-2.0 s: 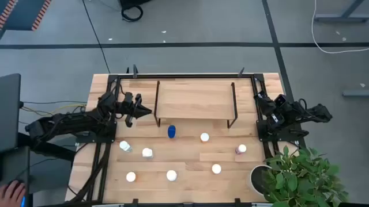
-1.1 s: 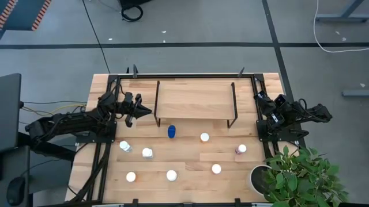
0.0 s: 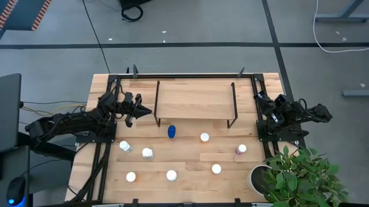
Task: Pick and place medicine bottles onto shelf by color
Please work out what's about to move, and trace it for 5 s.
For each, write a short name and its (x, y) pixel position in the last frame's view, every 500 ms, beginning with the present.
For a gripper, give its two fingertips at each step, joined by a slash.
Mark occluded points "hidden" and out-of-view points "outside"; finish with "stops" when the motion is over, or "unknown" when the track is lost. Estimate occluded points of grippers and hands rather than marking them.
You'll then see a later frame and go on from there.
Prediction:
robot's left gripper: (152, 111)/(151, 112) (152, 103)/(152, 103) (137, 64)/(136, 65) (150, 68)/(149, 71) (162, 80)/(162, 86) (162, 82)/(161, 89) (161, 88)/(160, 94) (152, 88)/(151, 94) (153, 94)/(151, 100) (153, 98)/(151, 104) (153, 99)/(151, 105)
robot's right gripper: (256, 98)/(256, 98) (256, 98)/(256, 98) (256, 97)/(256, 97) (280, 80)/(280, 80) (281, 70)/(281, 70) (229, 91)/(230, 89) (197, 109)/(201, 102) (197, 145)/(202, 137) (200, 147)/(206, 136) (200, 140)/(211, 133) (202, 140)/(213, 136)

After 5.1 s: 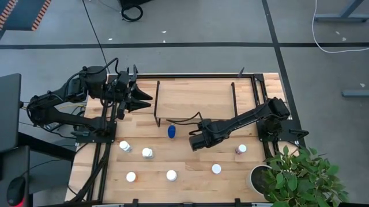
robot's right gripper: (201, 140)/(213, 137) (198, 140)/(210, 137) (197, 137)/(209, 134) (199, 139)/(211, 137) (200, 139)/(209, 137) (201, 143)/(209, 140) (196, 140)/(204, 136) (196, 125)/(204, 120) (197, 106)/(204, 101) (200, 94)/(207, 89) (210, 90)/(214, 83)

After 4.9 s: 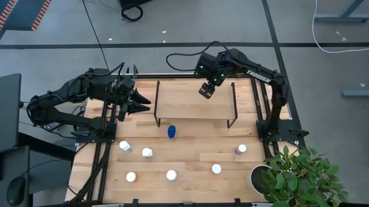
robot's left gripper: (151, 103)/(150, 109) (151, 101)/(151, 107) (151, 99)/(151, 104) (151, 98)/(151, 103) (151, 98)/(151, 103) (151, 98)/(151, 104) (151, 98)/(151, 104) (149, 100)/(150, 106) (131, 120)/(132, 126) (125, 139)/(122, 146) (124, 139)/(118, 150)
robot's right gripper: (207, 90)/(211, 83) (222, 93)/(225, 85) (224, 89)/(228, 82) (224, 91)/(227, 84) (224, 92)/(227, 85) (224, 92)/(228, 83) (223, 88)/(228, 79) (216, 95)/(223, 85) (196, 108)/(204, 99) (197, 120)/(205, 109) (198, 121)/(206, 109)

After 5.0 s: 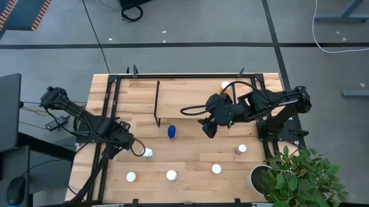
robot's left gripper: (124, 139)/(118, 150) (126, 139)/(120, 151) (125, 141)/(122, 151) (124, 141)/(123, 151) (124, 143)/(124, 150) (125, 144)/(126, 155) (125, 143)/(127, 154) (123, 145)/(126, 155) (123, 149)/(125, 156) (128, 151)/(129, 157) (135, 149)/(132, 159)

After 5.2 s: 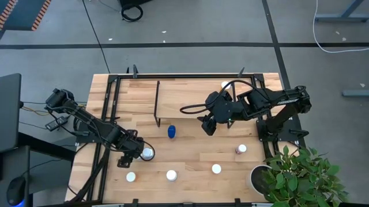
tall white medicine bottle: hidden hidden hidden hidden (143, 148) (148, 132) (158, 106) (166, 90) (166, 86) stops
robot's left gripper: (135, 147)/(132, 159) (138, 149)/(138, 161) (137, 148)/(140, 158) (137, 150)/(139, 159) (136, 149)/(138, 156) (146, 127)/(147, 135) (155, 100)/(155, 108) (165, 84)/(166, 92) (165, 82)/(164, 90) stops

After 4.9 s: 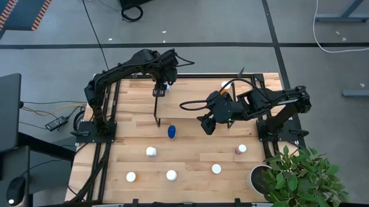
robot's left gripper: (165, 80)/(164, 88) (165, 80)/(164, 89) (164, 79)/(163, 90) (161, 89)/(163, 101) (159, 91)/(163, 100) (151, 101)/(152, 110) (142, 107)/(141, 116) stops
robot's right gripper: (197, 118)/(206, 107) (197, 118)/(206, 107) (197, 118)/(206, 107) (198, 117)/(207, 108) (191, 132)/(202, 125) (174, 144)/(185, 141) (168, 136)/(180, 136) (167, 130)/(179, 130) stops

